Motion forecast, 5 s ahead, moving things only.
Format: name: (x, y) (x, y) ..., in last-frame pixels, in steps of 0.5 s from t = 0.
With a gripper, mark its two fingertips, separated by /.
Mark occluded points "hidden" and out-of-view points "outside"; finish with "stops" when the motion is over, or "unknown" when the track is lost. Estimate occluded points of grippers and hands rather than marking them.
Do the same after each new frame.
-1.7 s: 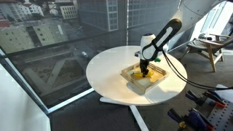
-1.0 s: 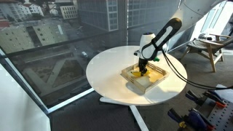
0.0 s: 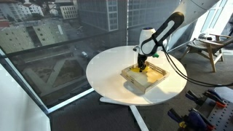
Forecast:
yellow banana: (140, 70) (141, 67) (142, 65) (142, 62) (143, 58) (145, 55) (147, 53) (149, 52) (152, 50) (155, 50) (158, 51)
gripper: (139, 69)/(141, 71) (141, 67)/(143, 70) (142, 64)/(143, 66) (141, 61)/(143, 64) (142, 57)/(143, 59) (144, 54)/(145, 56) (146, 54)/(146, 56) (148, 51)/(147, 53) (150, 49)/(149, 50) (154, 49)/(153, 50) (157, 50)/(155, 51)

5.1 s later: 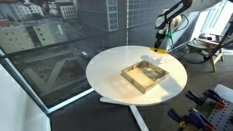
yellow banana: (159, 51) (159, 53) (159, 55) (159, 55) (158, 56) (158, 58) (157, 59) (156, 61) (155, 62) stops
gripper: (157, 50)/(156, 51) (157, 52)/(156, 53) (157, 54)/(156, 56) (157, 55)/(156, 56) (157, 55)/(155, 57) (156, 57)/(155, 58) (156, 57)/(154, 59) (156, 55)/(154, 58) (156, 54)/(153, 57) (152, 51)/(149, 54) (147, 49)/(144, 52)

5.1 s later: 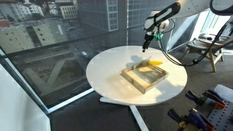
gripper: (147, 49)/(144, 52) (146, 46)/(142, 49) (144, 46)/(139, 49) (142, 45)/(137, 47) (141, 42)/(136, 44) (141, 42)/(135, 44) (141, 42)/(135, 44) (141, 41)/(135, 43) (140, 38)/(134, 40) (141, 35)/(135, 37) (143, 38)/(138, 40)

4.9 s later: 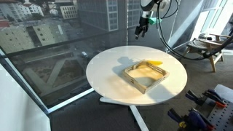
gripper: (143, 37)/(137, 39) (145, 38)/(140, 40) (145, 36)/(140, 38) (142, 36)/(136, 38) (141, 37)/(134, 39) (140, 37)/(133, 38) (140, 36)/(133, 38) (142, 37)/(135, 39) stops

